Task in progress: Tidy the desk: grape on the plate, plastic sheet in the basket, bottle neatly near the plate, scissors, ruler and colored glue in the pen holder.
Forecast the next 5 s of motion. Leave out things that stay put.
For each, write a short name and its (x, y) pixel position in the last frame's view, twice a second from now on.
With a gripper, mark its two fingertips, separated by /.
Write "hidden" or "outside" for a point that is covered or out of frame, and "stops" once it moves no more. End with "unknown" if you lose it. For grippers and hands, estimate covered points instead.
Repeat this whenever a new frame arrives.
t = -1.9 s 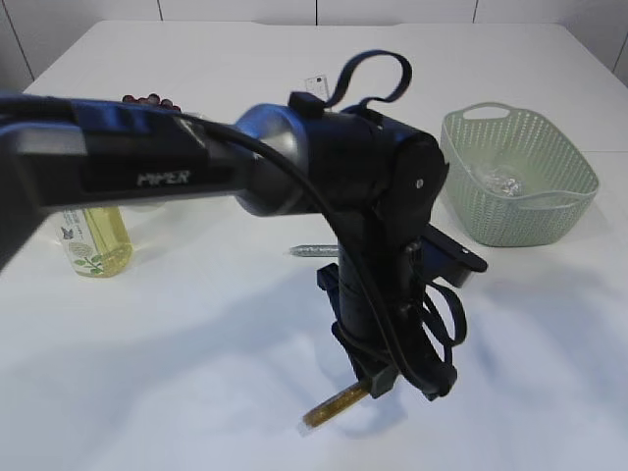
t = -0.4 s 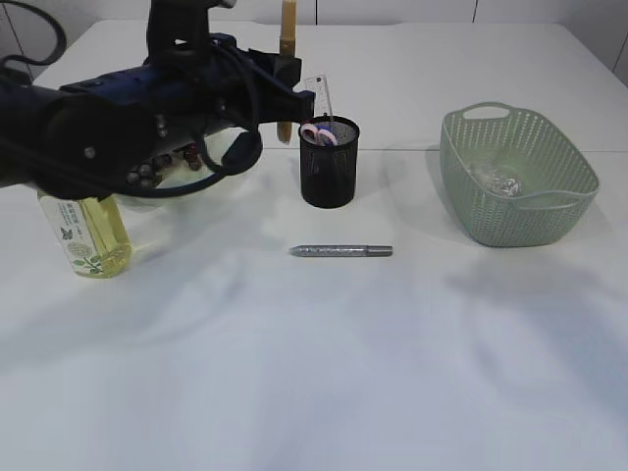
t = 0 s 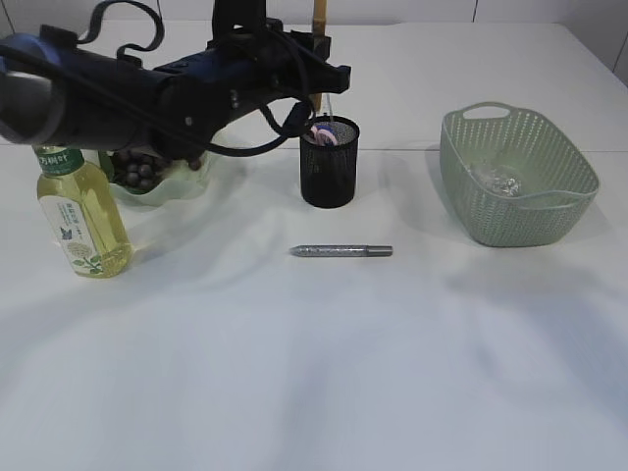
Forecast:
gold glitter glue pen: (318, 52) (327, 31) (332, 45) (334, 57) (335, 59) (335, 58) (327, 111) (324, 156) stops
robot's left gripper: (323, 47)/(331, 49) (336, 19)/(344, 20) (337, 42)/(346, 43) (339, 50)/(347, 52) (341, 52)/(349, 54) (340, 52)/(349, 53) (336, 51)/(348, 54) (333, 58)/(351, 61) (308, 61)/(327, 68) (268, 159)/(283, 168) (258, 224)/(266, 237)
robot's right gripper: outside outside outside outside outside outside outside outside outside (621, 157)/outside (602, 171)/outside

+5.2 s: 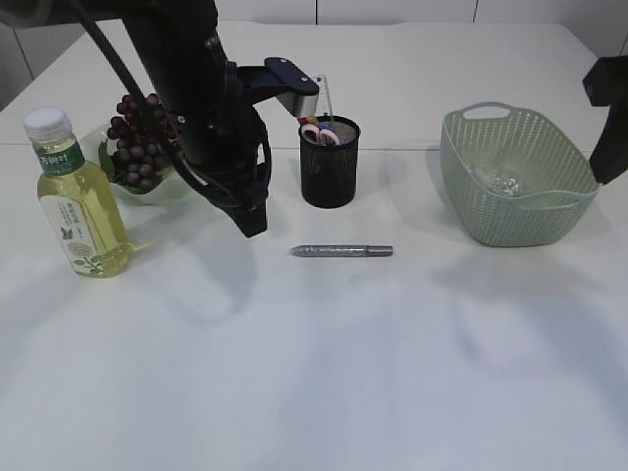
robot's left gripper: (251, 217)/(258, 231) (280, 206)/(281, 221) (320, 221)/(322, 235) (316, 219)/(319, 232) (310, 217)/(314, 235) (308, 225)/(311, 243) (317, 234)/(320, 252) (318, 234)/(320, 251) (318, 236)/(320, 253) stops

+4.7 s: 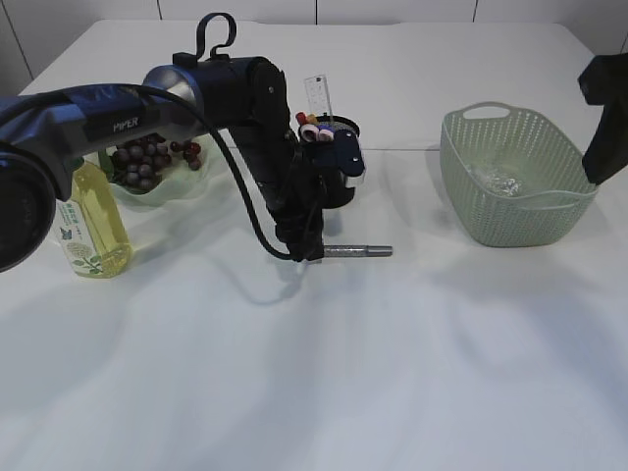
silver glitter glue pen: (341, 251) (341, 251) (341, 251) (341, 251) (341, 251) (341, 257) (340, 260) (337, 249) (335, 223) (336, 184) (339, 128)
robot's left gripper: (318, 237)/(320, 254) (314, 240)/(315, 256) (312, 241)/(314, 257) (311, 243)/(312, 259) (311, 246)/(313, 260) (311, 254)/(311, 262) (309, 263)/(310, 268) (305, 267)/(308, 271) (307, 238)/(311, 241) (312, 221)/(317, 223) (314, 156)/(320, 157)
robot's right gripper: (593, 172)/outside (593, 172)/outside (593, 172)/outside (593, 172)/outside (593, 172)/outside (593, 172)/outside (593, 172)/outside (593, 172)/outside (593, 172)/outside (588, 165)/outside (478, 121)/(515, 129)

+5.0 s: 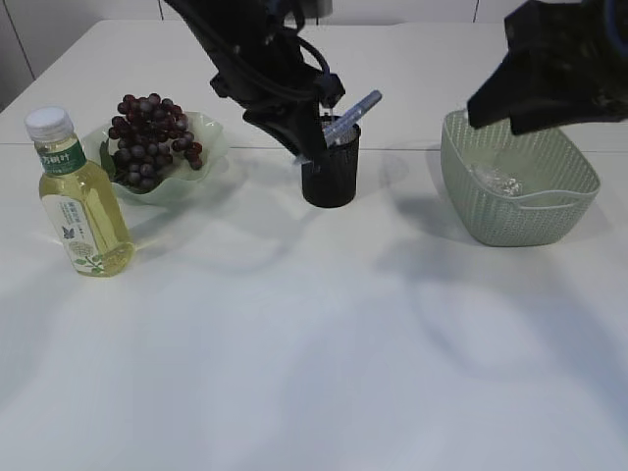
silver glitter glue pen: (339, 128) (341, 73) (346, 29) (362, 23) (377, 21) (382, 17) (385, 16) (389, 15) (389, 15) (387, 21) (387, 27)
robot's left gripper: (314, 156)/(320, 157) (311, 87)/(318, 88) (316, 54)/(323, 54) (345, 57)/(353, 57) (349, 51)/(356, 50) (359, 48)/(366, 46) (362, 47)/(369, 45) (368, 45)/(375, 43) (368, 45)/(376, 43) (363, 46)/(385, 41) (360, 46)/(385, 39)
robot's right gripper: (478, 121)/(515, 129) outside/(453, 19) outside/(410, 23) outside/(413, 5) outside/(416, 10) outside/(412, 5) outside outside stops

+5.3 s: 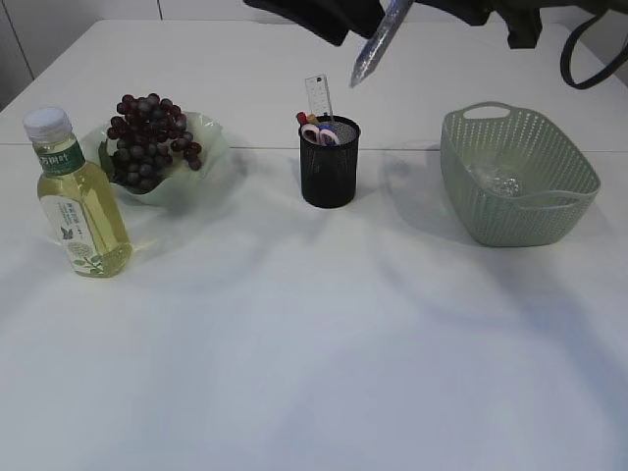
silver glitter glue pen: (387, 29) (395, 54) (411, 71) (440, 60) (409, 31) (358, 23) (337, 50) (333, 62) hidden hidden hidden
robot's left gripper: (352, 33)/(377, 26) (264, 21)/(289, 22) outside outside outside outside outside outside outside outside outside
robot's right gripper: outside outside (393, 21)/(404, 28) (427, 2)/(439, 2) outside outside (315, 24)/(324, 20) (314, 45)/(323, 41) (314, 43)/(325, 39) (312, 41)/(327, 37) (298, 48)/(314, 47)

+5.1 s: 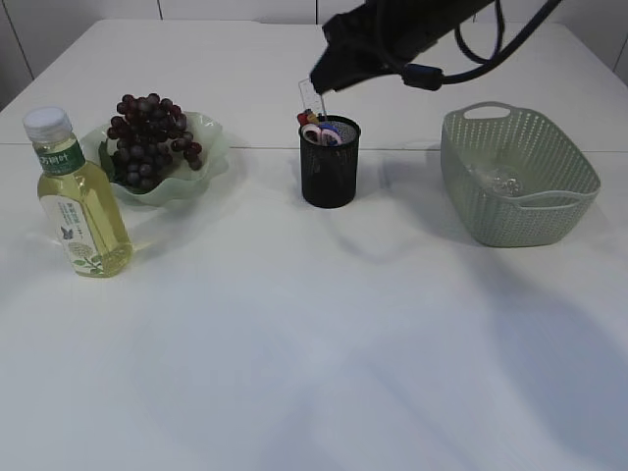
robot's right gripper: (313, 75)/(328, 74) (472, 46)/(498, 44) outside (600, 52)/outside outside outside outside outside outside outside outside

